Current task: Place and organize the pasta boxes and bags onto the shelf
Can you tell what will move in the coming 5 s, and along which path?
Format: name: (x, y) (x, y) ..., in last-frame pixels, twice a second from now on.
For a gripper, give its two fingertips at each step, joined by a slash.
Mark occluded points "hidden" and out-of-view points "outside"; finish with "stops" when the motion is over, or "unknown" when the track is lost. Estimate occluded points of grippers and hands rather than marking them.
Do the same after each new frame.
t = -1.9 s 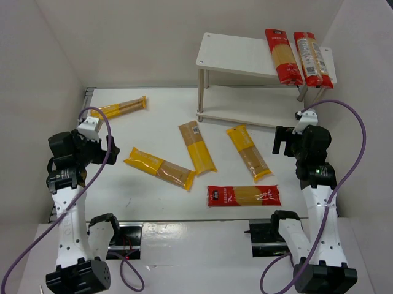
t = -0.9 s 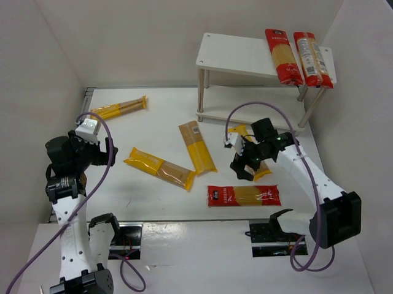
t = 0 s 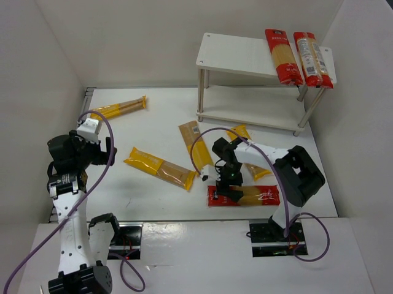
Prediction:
red spaghetti bag: (244, 196) (242, 194) (225, 182) (221, 175) (220, 174) (220, 174) (220, 174) (220, 173) (213, 161) (209, 136) (209, 92)
yellow spaghetti bag with barcode: (198, 148) (198, 148) (197, 146) (196, 139) stops
robot's right gripper: (235, 201)/(233, 184) (233, 196)/(233, 190) (214, 178)/(215, 173) (205, 170)/(210, 151) (219, 178)/(224, 160) (218, 182)/(222, 164) (216, 184)/(220, 166) (215, 179)/(217, 168) (213, 172)/(215, 165) (203, 135)/(208, 128) (202, 88)/(208, 81)

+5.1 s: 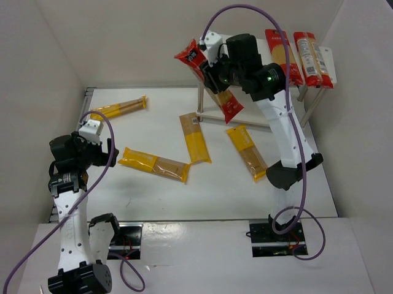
red spaghetti bag: (209, 81) (238, 55) (248, 53) (257, 53) stops
robot's right gripper: (205, 84)/(211, 77) (230, 57)/(239, 51) (240, 48)/(249, 44) (251, 44)/(260, 40) (247, 45)/(267, 38) (240, 46)/(263, 38) (243, 55)/(269, 47) (256, 125)/(280, 120) (272, 143)/(295, 143) (274, 141)/(297, 140) (277, 141)/(301, 140)

